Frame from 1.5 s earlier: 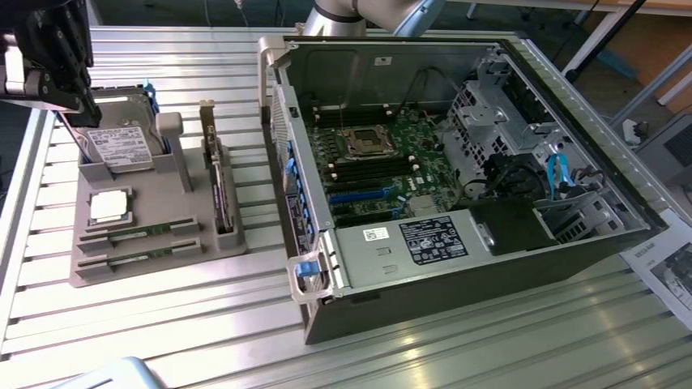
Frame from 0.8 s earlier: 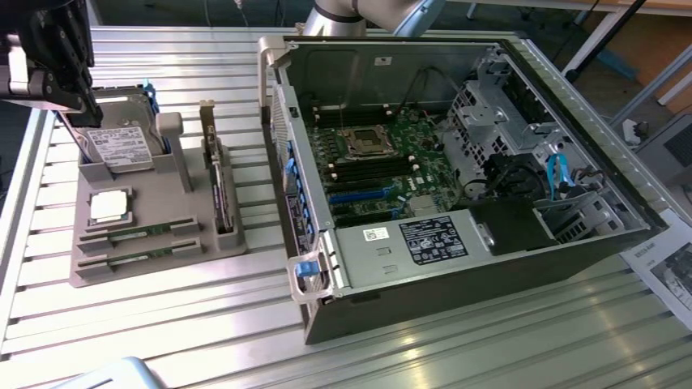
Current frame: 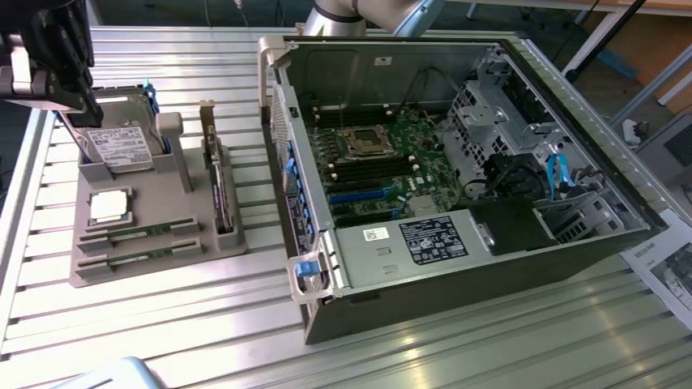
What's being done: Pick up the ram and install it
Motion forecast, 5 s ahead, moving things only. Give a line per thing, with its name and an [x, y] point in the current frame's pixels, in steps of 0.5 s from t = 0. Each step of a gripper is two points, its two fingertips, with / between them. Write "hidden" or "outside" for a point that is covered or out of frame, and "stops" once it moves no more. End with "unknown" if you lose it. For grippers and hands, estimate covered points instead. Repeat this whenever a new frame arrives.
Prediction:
black robot gripper: [80, 112]/[93, 122] [80, 113]/[93, 123] [81, 114]/[93, 124] [81, 115]/[94, 124] [81, 115]/[94, 125] [83, 120]/[95, 129] [86, 125]/[97, 133] [89, 131]/[98, 137] [93, 140]/[102, 146] [97, 148]/[105, 154] [99, 153]/[107, 158]

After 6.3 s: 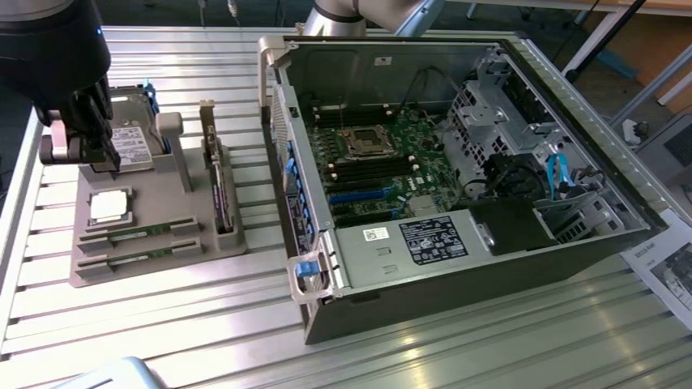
black robot gripper: [104, 164]/[110, 168] [104, 165]/[110, 169] [104, 166]/[110, 170] [104, 166]/[110, 171] [103, 173]/[110, 174] [103, 177]/[110, 178] [103, 180]/[110, 180] [104, 185]/[111, 184] [108, 195]/[114, 191] [112, 204]/[117, 198] [115, 213]/[120, 205]

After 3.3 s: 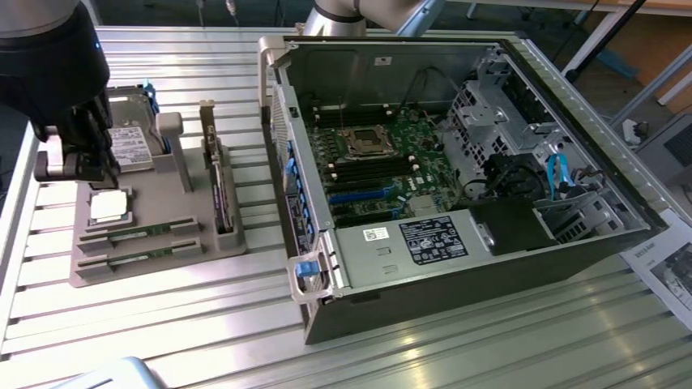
black robot gripper: [103, 182]/[110, 182] [106, 191]/[113, 188] [110, 200]/[116, 195] [114, 210]/[119, 202] [117, 217]/[121, 207] [117, 217]/[121, 207] [117, 218]/[121, 208] [119, 220]/[123, 210] stops

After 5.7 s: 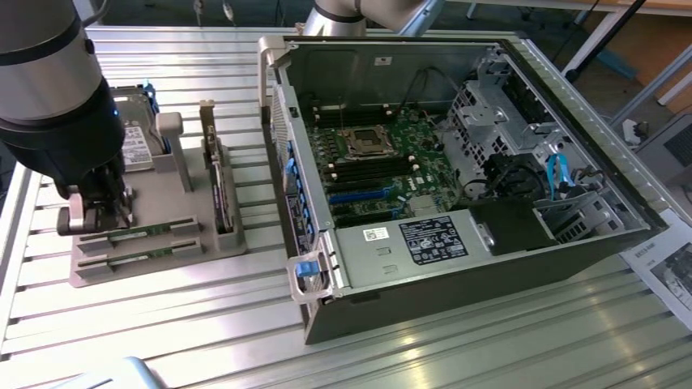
black robot gripper: [121, 228]/[124, 216] [120, 231]/[124, 218] [122, 235]/[125, 222] [126, 240]/[128, 226] [130, 244]/[132, 230] [133, 247]/[135, 233] [136, 251]/[137, 236] [138, 254]/[139, 239] stops

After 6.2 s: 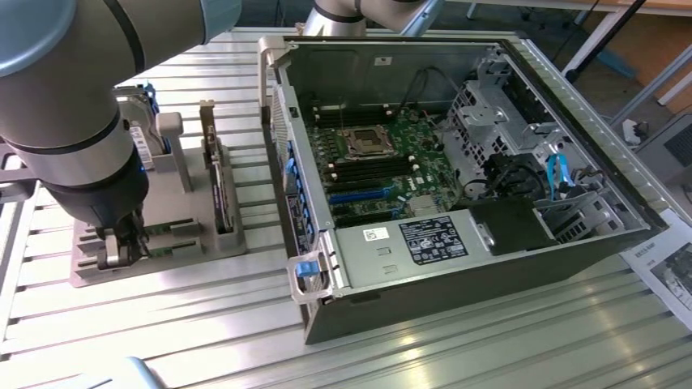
black robot gripper: [143, 256]/[142, 241] [143, 258]/[142, 242] [144, 259]/[143, 244] [145, 259]/[144, 244] [149, 258]/[148, 243] [156, 256]/[155, 241] stops

